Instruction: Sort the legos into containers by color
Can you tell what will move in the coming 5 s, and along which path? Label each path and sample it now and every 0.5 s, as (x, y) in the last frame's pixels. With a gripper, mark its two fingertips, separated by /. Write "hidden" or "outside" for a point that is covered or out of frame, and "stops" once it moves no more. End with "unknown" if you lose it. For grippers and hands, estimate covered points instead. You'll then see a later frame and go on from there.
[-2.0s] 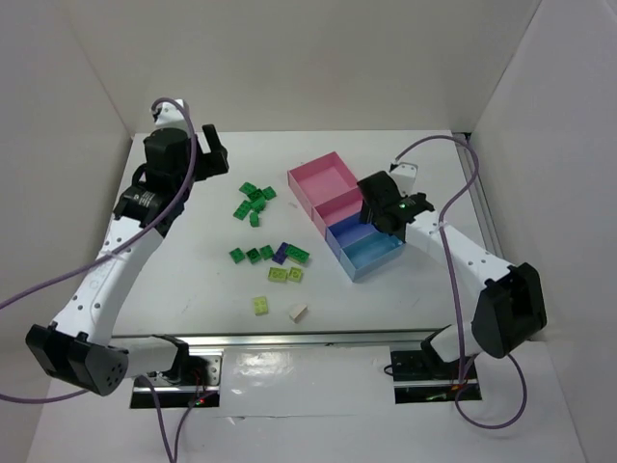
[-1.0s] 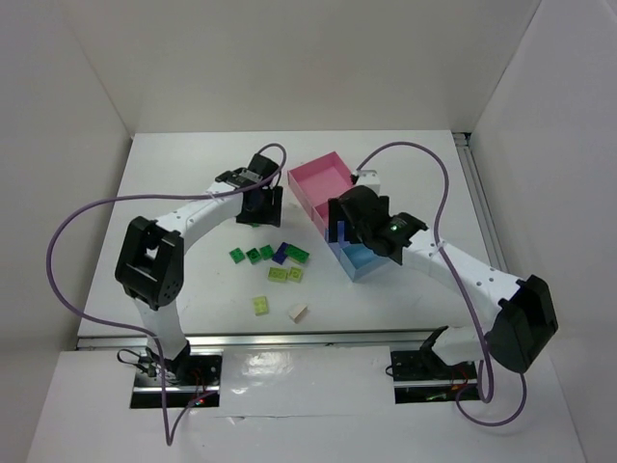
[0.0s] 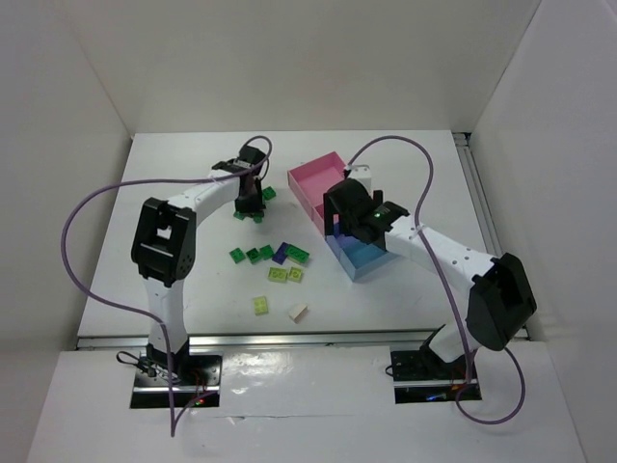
small green lego brick: (257, 217) (313, 168) (333, 189) stops
green lego brick: hidden (258, 205) (258, 205) (259, 205) (261, 207) (272, 203) (307, 162) (328, 175) stops
robot's left gripper: (254, 216)/(257, 215) (297, 158)/(319, 156) (261, 190)/(286, 190) (249, 200)/(270, 201) (257, 203)/(267, 204) (267, 203)/(268, 203) (297, 156)/(314, 155) (241, 195)/(268, 192) (227, 216)/(250, 214) (240, 210)/(243, 210) (271, 187)/(274, 187)
robot's right gripper: (334, 223)/(367, 222) (361, 202)/(395, 207) (362, 205)/(396, 210) (355, 212)/(388, 216) (354, 215)/(387, 218) (354, 216)/(387, 219) (356, 214)/(390, 218) (357, 213)/(390, 217) (352, 219)/(385, 222) (353, 218)/(386, 221) (356, 216)/(389, 219)

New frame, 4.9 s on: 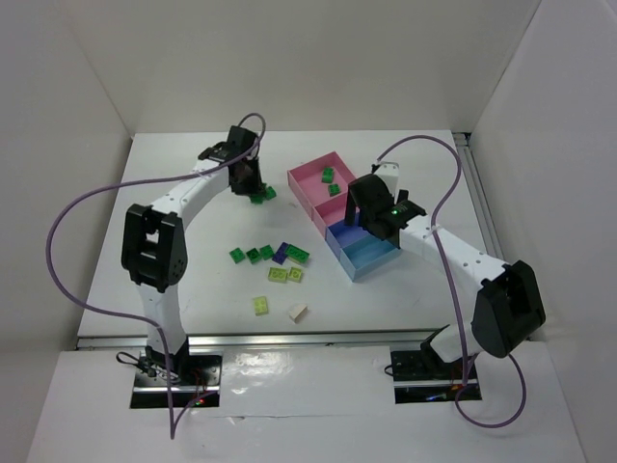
green lego brick: (256, 196) (256, 196) (256, 196) (256, 196) (260, 196) hidden hidden (323, 176) (331, 172) stops
square green lego brick: (269, 193) (269, 193) (269, 193) (269, 193) (272, 192) (280, 184) stops
robot's left gripper: (255, 195)/(257, 195) (302, 176)/(324, 174) (260, 193)/(284, 192) (241, 201)/(267, 202) (247, 197)/(267, 198) (264, 200)/(270, 201) (260, 195)/(266, 196) (301, 161)/(321, 163) (261, 183)/(281, 177) (245, 196)/(265, 184) (244, 196)/(257, 186)
robot's right gripper: (356, 216)/(389, 219) (356, 217)/(389, 220) (358, 217)/(391, 221) (355, 219)/(388, 223) (355, 220)/(388, 223) (355, 220)/(388, 224) (354, 222)/(387, 225) (357, 221)/(391, 224) (362, 224)/(395, 228) (362, 228)/(396, 231) (363, 235)/(396, 238)

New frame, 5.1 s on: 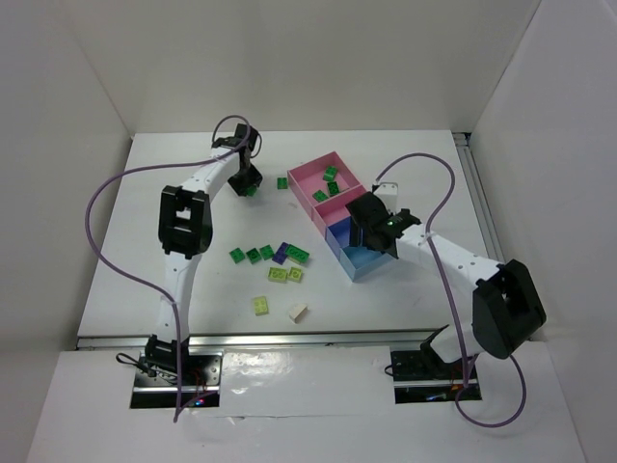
green lego brick: (249, 190) (276, 188) (308, 185) (335, 182) (338, 181) (339, 180) (339, 180) (339, 180) (341, 182) stops
square green lego brick: (281, 183) (281, 183) (281, 183) (281, 183) (281, 183) hidden hidden hidden hidden hidden (341, 177)
robot's left gripper: (244, 195)/(254, 188) (247, 196)/(257, 193) (314, 176)/(338, 175) (265, 186)/(288, 183) (268, 196)/(290, 194) (270, 189)/(283, 187) (265, 192)/(271, 192) (311, 157)/(325, 158) (288, 180)/(307, 180) (212, 248)/(236, 240) (223, 267)/(243, 255)
robot's right gripper: (363, 238)/(395, 241) (364, 237)/(397, 240) (368, 232)/(401, 236) (369, 230)/(402, 235) (367, 231)/(401, 236) (366, 234)/(400, 238) (366, 235)/(399, 239) (366, 231)/(399, 236) (361, 229)/(394, 232) (300, 241)/(332, 230) (303, 237)/(335, 226)

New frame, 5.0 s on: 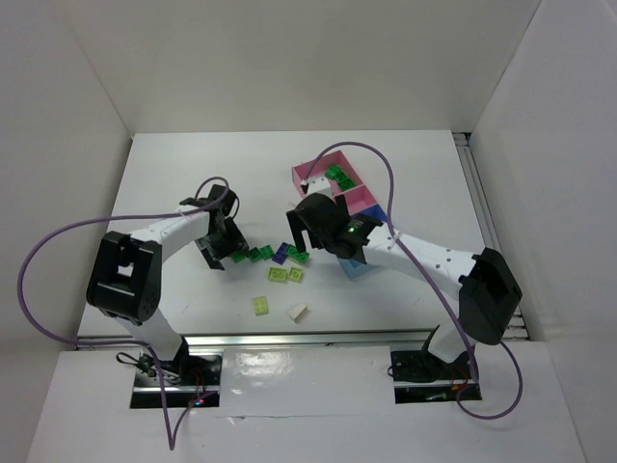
square green lego brick: (237, 255) (240, 247) (269, 199) (289, 185) (301, 182) (312, 178) stops
cream lego brick: (298, 313) (298, 313) (298, 313) (298, 313) (298, 313) (298, 313) hidden hidden hidden (361, 254) hidden
robot's left gripper: (223, 268)/(242, 256) (228, 260)/(236, 255) (262, 201)/(268, 198) (310, 169)/(323, 166) (301, 173)/(324, 168) (252, 179)/(276, 173) (249, 187)/(273, 181) (239, 189)/(264, 182) (238, 200)/(263, 194) (234, 200)/(259, 194) (216, 211)/(241, 204)
robot's right gripper: (302, 237)/(334, 226) (306, 237)/(339, 226) (331, 217)/(366, 215) (351, 223)/(386, 229) (302, 276)/(332, 263) (288, 325)/(310, 302) (293, 318)/(306, 305) (313, 259)/(331, 252) (363, 247)/(383, 248) (334, 256)/(362, 250) (286, 283)/(312, 267)

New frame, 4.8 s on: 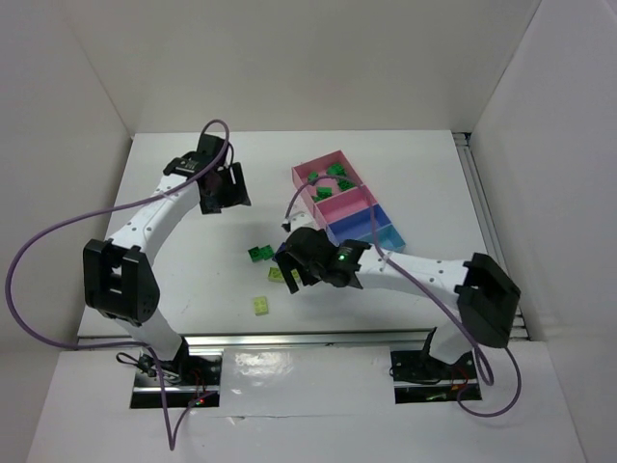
small lime lego brick: (295, 275) (295, 275) hidden hidden (347, 234) hidden hidden hidden hidden hidden (343, 237)
lime lego brick: (278, 275) (278, 275) (278, 275) (278, 275) (278, 275) (278, 275) hidden hidden hidden hidden (362, 229)
robot's left gripper: (220, 210)/(245, 203) (216, 213)/(240, 205) (217, 212)/(241, 205) (217, 213)/(241, 206) (218, 213)/(242, 206) (217, 213)/(241, 205) (215, 213)/(239, 205) (212, 213)/(236, 205) (214, 213)/(238, 206) (215, 213)/(239, 205) (207, 212)/(231, 204)
robot's right gripper: (291, 279)/(318, 263) (289, 282)/(311, 268) (294, 277)/(303, 271) (315, 233)/(327, 229) (339, 226)/(363, 224) (285, 272)/(307, 257) (267, 282)/(289, 264) (272, 280)/(282, 270) (311, 229)/(323, 225) (337, 228)/(367, 225) (268, 290)/(292, 268)

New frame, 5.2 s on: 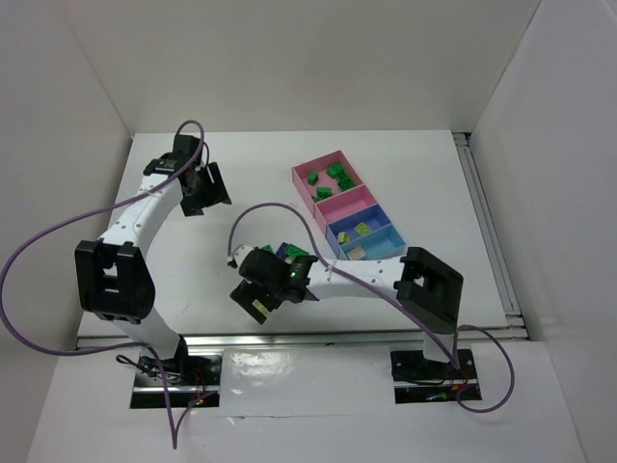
lime lego brick: (260, 306) hidden hidden hidden (352, 235) stops
robot's left gripper: (203, 212)/(227, 203) (203, 212)/(226, 203) (202, 212)/(225, 203) (205, 214)/(228, 205) (214, 224)/(241, 216) (251, 255)/(272, 248) (240, 261)/(256, 252) (242, 258)/(267, 246) (240, 249)/(268, 240) (234, 256)/(258, 251) (245, 245)/(255, 244)
robot's right gripper: (255, 312)/(275, 287) (253, 313)/(266, 296) (264, 291)/(273, 282) (332, 222)/(344, 219) (343, 225)/(371, 222) (339, 216)/(368, 213) (339, 217)/(368, 213) (337, 220)/(366, 216) (335, 223)/(364, 218) (329, 230)/(357, 224) (331, 229)/(359, 224)

